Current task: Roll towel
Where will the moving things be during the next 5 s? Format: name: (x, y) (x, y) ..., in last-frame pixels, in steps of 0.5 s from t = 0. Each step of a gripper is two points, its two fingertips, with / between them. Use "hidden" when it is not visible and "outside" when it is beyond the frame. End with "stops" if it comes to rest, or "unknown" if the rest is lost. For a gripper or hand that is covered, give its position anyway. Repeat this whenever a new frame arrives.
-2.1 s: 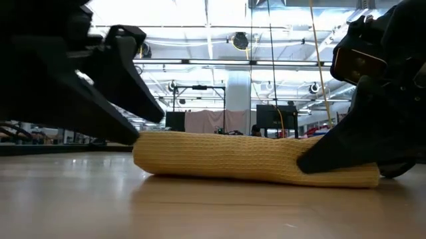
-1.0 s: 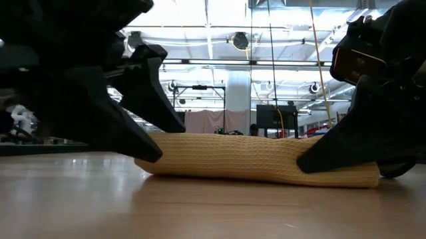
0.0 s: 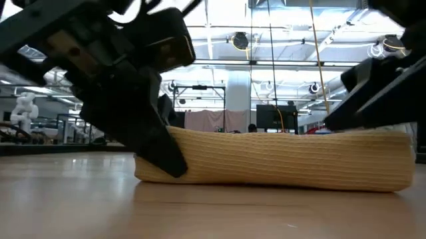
yellow waffle towel: (274, 159) (276, 159) (268, 159) (268, 158) (263, 159) (259, 160) (258, 159) (257, 158) (261, 157) (269, 155) (271, 156)
robot's left gripper: (180, 177)/(178, 177) (184, 179)/(183, 177) (181, 181)/(181, 179) (174, 187)/(174, 185) (174, 186)/(174, 184) (167, 160)/(154, 148) (168, 84)/(137, 92) (184, 128)/(167, 152) (186, 164)/(174, 178) (180, 182)/(178, 183) (171, 180)/(169, 175)
robot's right gripper: (355, 124)/(326, 128) outside/(355, 122) (340, 156)/(308, 136) (355, 141)/(317, 120) (329, 180)/(305, 158) (313, 181)/(308, 176) (308, 179)/(306, 178) (303, 179)/(302, 179) (305, 177)/(303, 178) (341, 117)/(311, 124) (392, 108)/(325, 100)

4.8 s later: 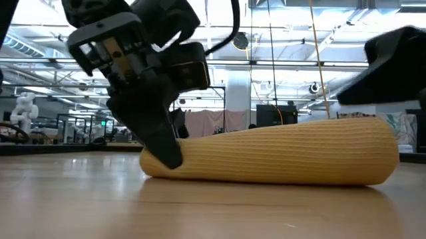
yellow waffle towel: (273, 154) (268, 158) (257, 160) (254, 159) (254, 161) (262, 161) (272, 160) (271, 157) (267, 154) stops
robot's left gripper: (167, 183)/(163, 179) (172, 178)/(170, 173) (186, 173)/(183, 167) (189, 120)/(173, 101) (178, 146)/(158, 169) (182, 165)/(178, 171) (168, 170)/(163, 171) (170, 165)/(166, 161) (185, 164)/(182, 159) (195, 125)/(183, 110) (199, 131)/(186, 137)
robot's right gripper: (414, 108)/(341, 104) (349, 157)/(310, 134) (310, 172)/(303, 161) (305, 171)/(305, 170) (303, 181)/(303, 181) (312, 167)/(308, 164) (403, 141)/(343, 121) (351, 150)/(319, 132) (325, 182)/(318, 176) (327, 188)/(323, 184) (328, 190)/(323, 186)

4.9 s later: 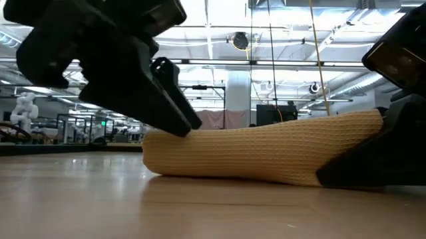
yellow waffle towel: (266, 152) (268, 152) (262, 150) (259, 150) (262, 153) (269, 153) (264, 152) (267, 154) (277, 155) (289, 155) (300, 155)
robot's left gripper: (198, 125)/(184, 131) (199, 139)/(198, 139) (192, 133)/(192, 132) (197, 138)/(197, 137) (197, 143)/(197, 140) (220, 134)/(218, 113) (212, 80)/(199, 73) (198, 136)/(183, 154) (199, 162)/(196, 164) (214, 147)/(213, 146) (216, 147)/(215, 146)
robot's right gripper: (327, 190)/(324, 187) (340, 193)/(330, 183) outside/(376, 92) (331, 109)/(310, 105) (316, 148)/(303, 142) (316, 182)/(310, 172) (316, 185)/(313, 180) (317, 187)/(314, 182) (350, 160)/(325, 143) outside/(363, 89) (379, 137)/(341, 122)

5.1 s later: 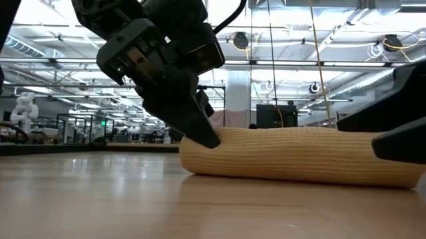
yellow waffle towel: (302, 155) (302, 156) (303, 156) (302, 156) (301, 154) (300, 153) (298, 156) (268, 145) (240, 143) (209, 145) (202, 150)
robot's left gripper: (216, 146)/(215, 145) (232, 121)/(224, 113) (242, 131)/(227, 154) (239, 155)/(231, 167) (223, 166)/(223, 161) (221, 168)/(222, 159) (221, 170)/(221, 162) (197, 114)/(192, 106) (150, 142)/(126, 134) (151, 72)/(128, 64) (144, 131)/(142, 133)
robot's right gripper: (372, 144)/(339, 126) (357, 167)/(341, 151) (352, 167)/(340, 157) (358, 171)/(341, 157) outside/(385, 85) (397, 148)/(355, 122) (359, 168)/(343, 158) (337, 171)/(331, 168) (320, 181)/(315, 178) (303, 196)/(300, 196) (291, 194)/(289, 203)

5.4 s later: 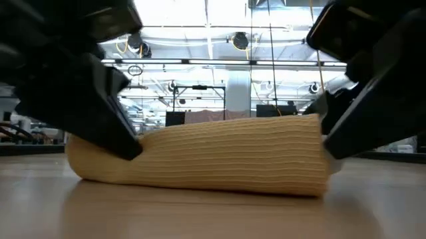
yellow waffle towel: (202, 156) (233, 151) (247, 149) (243, 153) (241, 152) (240, 153) (244, 155) (248, 153) (245, 151) (235, 150) (229, 150)
robot's left gripper: (132, 159)/(131, 160) (172, 154)/(172, 154) (198, 145)/(198, 144) (200, 145)/(200, 144) (199, 115)/(192, 100) (185, 126)/(171, 146) (193, 144)/(182, 162) (191, 167)/(186, 171) (163, 166)/(158, 161) (171, 160)/(170, 152) (163, 165)/(161, 157)
robot's right gripper: (334, 155)/(303, 169) (365, 100)/(328, 104) (312, 116)/(298, 105) (293, 161)/(290, 152) (300, 183)/(300, 180) (301, 185)/(302, 185) (301, 185)/(302, 185) (317, 170)/(309, 166) (414, 88)/(353, 89) (301, 144)/(293, 121) (277, 131)/(276, 109)

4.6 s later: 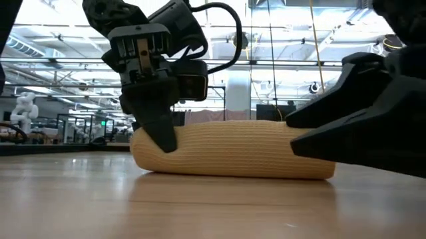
yellow waffle towel: (233, 149) (228, 151) (222, 154) (224, 151) (222, 151) (227, 151) (234, 151) (241, 149) (236, 152) (235, 153) (234, 149)
robot's left gripper: (169, 161)/(168, 153) (163, 165)/(161, 157) (173, 168)/(167, 162) (174, 128)/(168, 115) (168, 109)/(140, 122) (164, 138)/(148, 152) (163, 158)/(160, 159) (171, 160)/(169, 156) (173, 158)/(171, 154) (188, 144)/(182, 133) (187, 98)/(171, 90)
robot's right gripper: (292, 145)/(287, 123) (273, 147)/(271, 124) (265, 185)/(268, 172) (269, 187)/(272, 185) (267, 187)/(273, 192) (266, 187)/(270, 192) (313, 139)/(287, 139) (351, 113)/(302, 95) (278, 164)/(270, 144) (280, 177)/(277, 170) (282, 182)/(281, 180)

